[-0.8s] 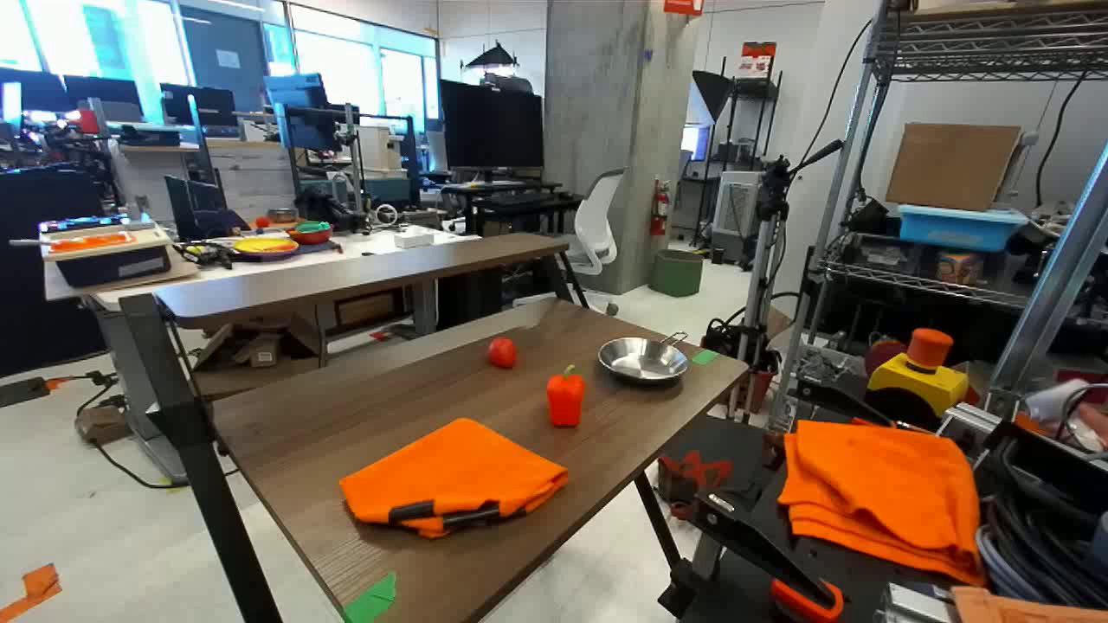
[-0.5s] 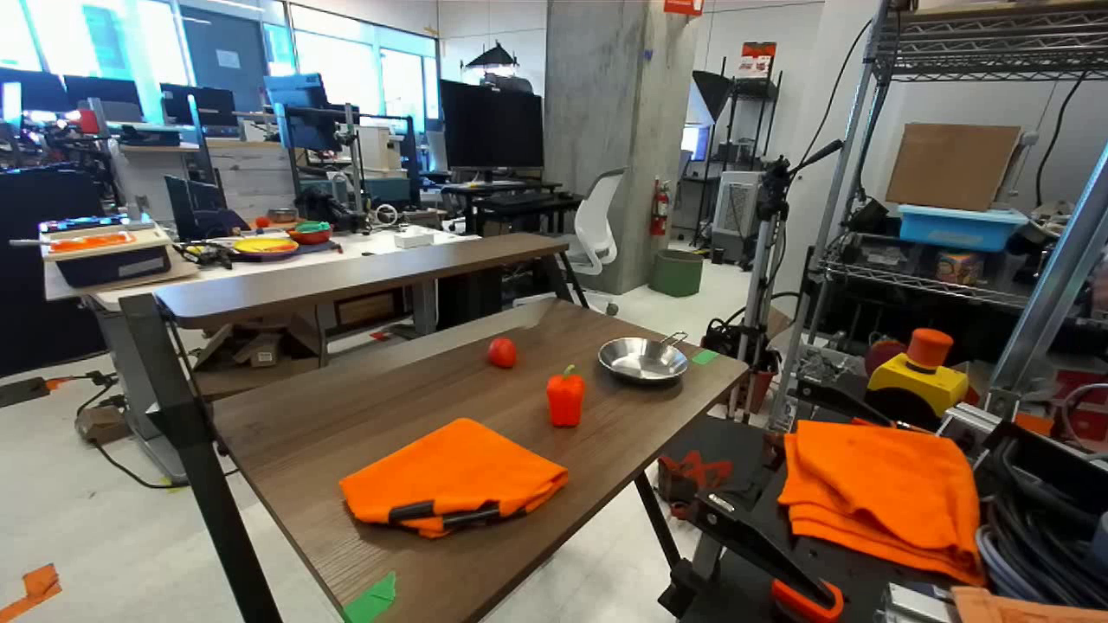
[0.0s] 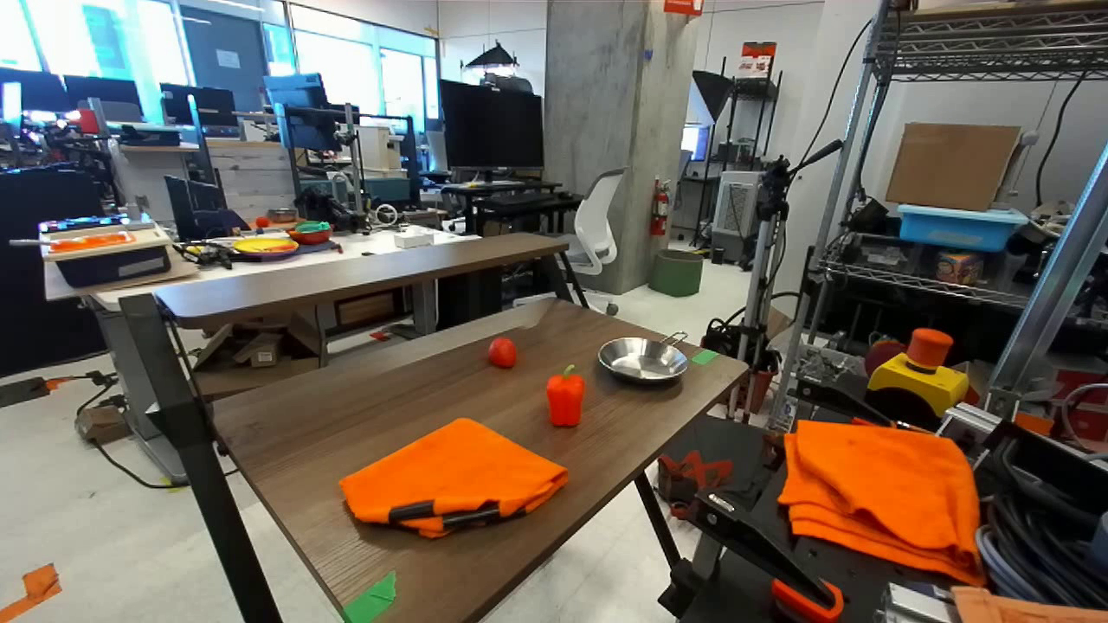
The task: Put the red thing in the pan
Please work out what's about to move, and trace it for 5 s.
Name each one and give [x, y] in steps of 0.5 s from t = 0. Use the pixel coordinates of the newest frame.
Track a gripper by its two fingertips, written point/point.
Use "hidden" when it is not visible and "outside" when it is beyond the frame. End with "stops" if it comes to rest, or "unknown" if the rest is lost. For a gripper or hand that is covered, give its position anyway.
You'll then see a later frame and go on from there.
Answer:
red tomato: [502, 353] [502, 353] [502, 353] [502, 353] [502, 353] [502, 353] [502, 353] [502, 353] [503, 351] [507, 335] [528, 325]
gripper: outside [803, 23]/outside [694, 127]/[621, 120] [644, 198]/[579, 196] [594, 249]/[531, 246] [555, 283]/[494, 280] [538, 320]/[480, 319] [536, 347]/[480, 349] [527, 354]/[487, 357] [518, 344]/[490, 345] [542, 324]/[514, 327]

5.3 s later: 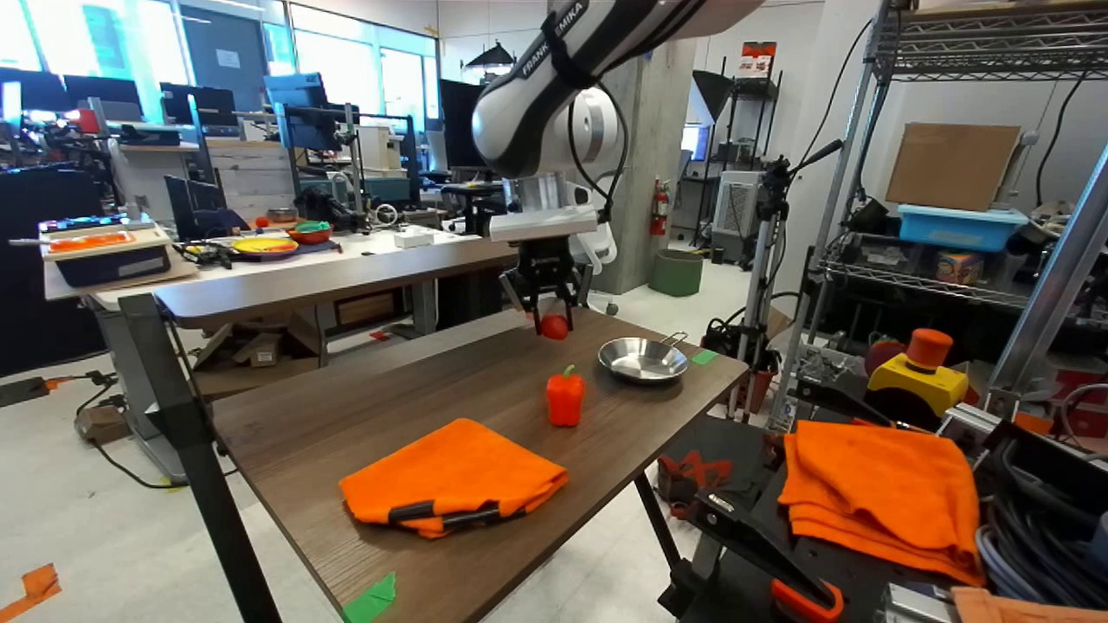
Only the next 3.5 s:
red tomato: [554, 325] [598, 337] [633, 346] [664, 355] [654, 354] [644, 353] stops
gripper: [569, 329]/[542, 333] [613, 338]/[586, 343] [665, 348]/[637, 353] [678, 355]/[650, 360] [672, 347]/[643, 351] [657, 349]/[629, 352] [658, 363]/[624, 367] [673, 318]/[616, 323]

